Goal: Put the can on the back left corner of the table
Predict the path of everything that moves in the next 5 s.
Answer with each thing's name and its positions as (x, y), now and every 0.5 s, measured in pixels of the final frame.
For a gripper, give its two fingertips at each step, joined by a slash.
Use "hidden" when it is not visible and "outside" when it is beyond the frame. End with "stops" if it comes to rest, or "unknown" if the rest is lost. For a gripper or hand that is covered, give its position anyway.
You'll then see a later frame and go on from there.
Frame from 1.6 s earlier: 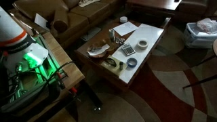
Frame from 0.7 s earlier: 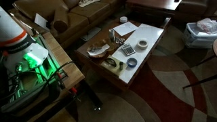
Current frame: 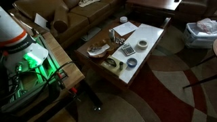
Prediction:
gripper: outside outside outside (77, 5)/(76, 0) (81, 8)/(81, 3) (100, 17)/(99, 13) (102, 18)/(100, 14) (108, 22)/(106, 17) (110, 27)/(106, 22) (110, 27)/(107, 23) (112, 32)/(108, 27)

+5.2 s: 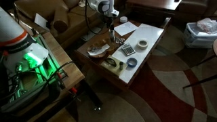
silver can: (112, 35) (112, 36) (112, 35) (106, 35) (98, 35) (89, 35) (85, 37) (82, 39) (79, 41) stops
gripper: (112, 32)/(108, 28) (114, 33)/(110, 29) (113, 33)/(111, 30) (108, 27)/(106, 24) (98, 27)/(94, 24) (91, 33)/(87, 29) (88, 33)/(85, 30) (82, 37)/(79, 34) (80, 38)/(76, 36) (81, 39)/(77, 37) (82, 40)/(78, 38)

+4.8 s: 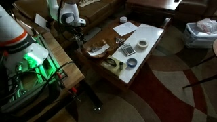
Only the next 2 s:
gripper: (81, 40)/(78, 38) (83, 41)/(78, 37) (84, 41)/(78, 37) (84, 39)/(78, 35) (88, 35)/(82, 31)

